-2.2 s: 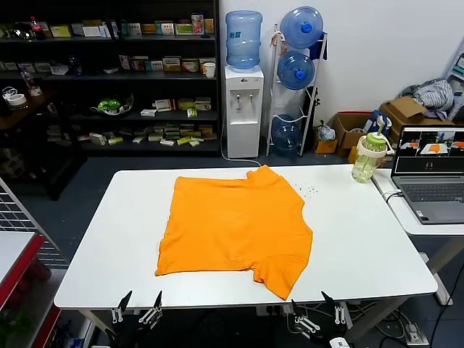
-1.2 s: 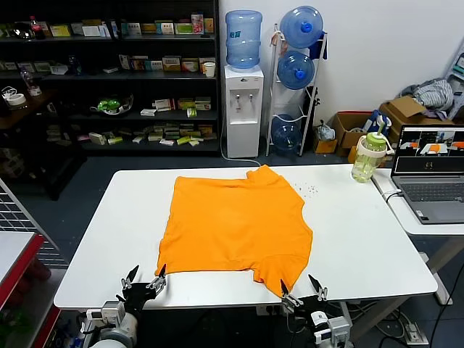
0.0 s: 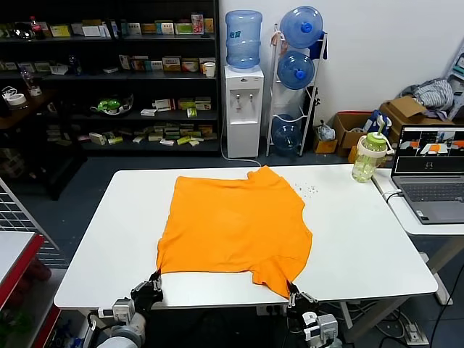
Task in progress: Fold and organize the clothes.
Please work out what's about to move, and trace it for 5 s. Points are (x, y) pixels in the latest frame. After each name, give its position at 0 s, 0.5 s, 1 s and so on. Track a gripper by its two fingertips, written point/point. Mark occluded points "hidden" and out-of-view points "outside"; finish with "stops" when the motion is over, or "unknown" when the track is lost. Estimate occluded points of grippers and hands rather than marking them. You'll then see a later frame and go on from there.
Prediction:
orange T-shirt: (237, 228) (239, 236) (241, 244) (239, 233) (239, 225) (239, 225) (239, 225) (239, 225) (239, 225) (239, 230) (239, 240)
left gripper: (158, 270)/(160, 270) (158, 277)/(160, 277) (157, 284)/(160, 283) (160, 256)/(162, 255) (159, 236)/(164, 235) (153, 238)/(168, 238) (149, 249)/(171, 249) (155, 253)/(170, 252) (162, 256)/(168, 255) (164, 262)/(167, 262) (162, 273)/(164, 273)
right gripper: (287, 281)/(289, 281) (297, 286)/(299, 286) (306, 291)/(308, 291) (303, 256)/(305, 255) (296, 229)/(301, 229) (291, 227)/(306, 225) (295, 238)/(317, 236) (300, 245)/(315, 244) (305, 252)/(312, 251) (310, 260)/(313, 260) (316, 272)/(319, 272)

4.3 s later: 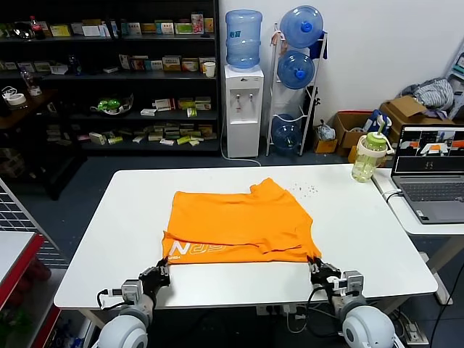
orange T-shirt: (239, 225) (239, 236) (240, 247) (240, 253) stops
left gripper: (165, 258)/(167, 257) (163, 269)/(165, 268) (160, 280)/(163, 279) (158, 273)/(165, 273) (156, 241)/(174, 241) (156, 219)/(179, 219) (160, 212)/(181, 213) (164, 213)/(179, 214) (171, 214)/(174, 214) (167, 216)/(170, 216) (163, 218)/(166, 218)
right gripper: (307, 256)/(310, 256) (314, 267)/(316, 267) (320, 279)/(323, 278) (319, 270)/(325, 270) (305, 232)/(322, 231) (290, 207)/(312, 206) (273, 202)/(290, 202) (273, 206)/(285, 203) (277, 206)/(279, 204) (284, 210)/(286, 208) (291, 213)/(294, 212)

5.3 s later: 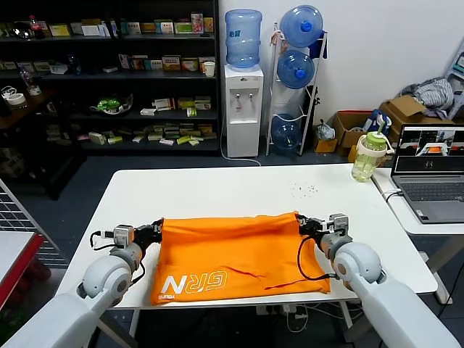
orange T-shirt: (239, 257) (239, 266) (239, 270) (239, 270) (238, 269) (235, 269) (206, 267) (163, 264) (167, 263) (184, 264) (185, 264)
left gripper: (161, 220)/(164, 220) (163, 241)/(165, 241) (160, 255)/(171, 256) (153, 263)/(178, 268) (159, 268)/(172, 270) (163, 271)/(166, 271) (135, 263)/(137, 264) (91, 249)/(93, 250) (123, 248)/(126, 249) (176, 251)/(178, 252) (164, 252)/(173, 253)
right gripper: (296, 215)/(298, 215) (300, 233)/(302, 232) (300, 243)/(311, 241) (297, 248)/(323, 243) (298, 250)/(325, 245) (298, 252)/(325, 247) (291, 249)/(318, 245) (285, 250)/(311, 245) (284, 254)/(310, 249) (283, 259)/(310, 254) (284, 260)/(310, 255)

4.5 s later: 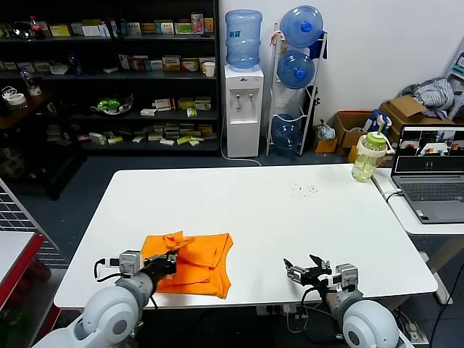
orange T-shirt: (184, 264) (185, 264) (185, 264) (186, 265) (186, 265) (186, 265) (184, 264) (146, 257) (109, 248) (81, 240) (92, 239)
left gripper: (176, 251)/(178, 252) (164, 252)/(173, 253) (152, 253)/(168, 255) (140, 254)/(163, 257) (138, 258)/(158, 262) (146, 261)/(156, 262) (149, 255)/(153, 256) (113, 240)/(115, 241) (79, 227)/(81, 229) (56, 217)/(56, 219) (75, 217)/(76, 219)

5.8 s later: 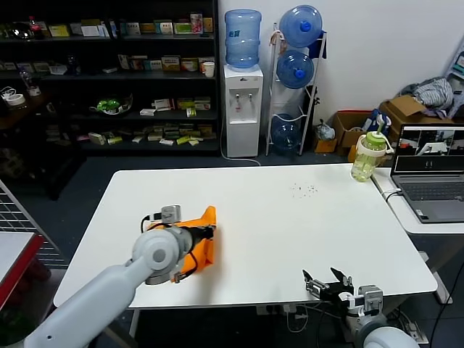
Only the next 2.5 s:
orange T-shirt: (181, 246) (200, 248) (218, 249) (236, 250) stops
left gripper: (214, 226)/(215, 228) (209, 223)/(216, 222) (203, 219)/(216, 217) (198, 215)/(217, 211) (141, 222)/(167, 225) (123, 243)/(153, 248)
right gripper: (303, 270)/(331, 268) (311, 262)/(339, 260) (319, 255)/(347, 253) (326, 248)/(355, 246) (345, 244)/(378, 241) (349, 249)/(384, 246)

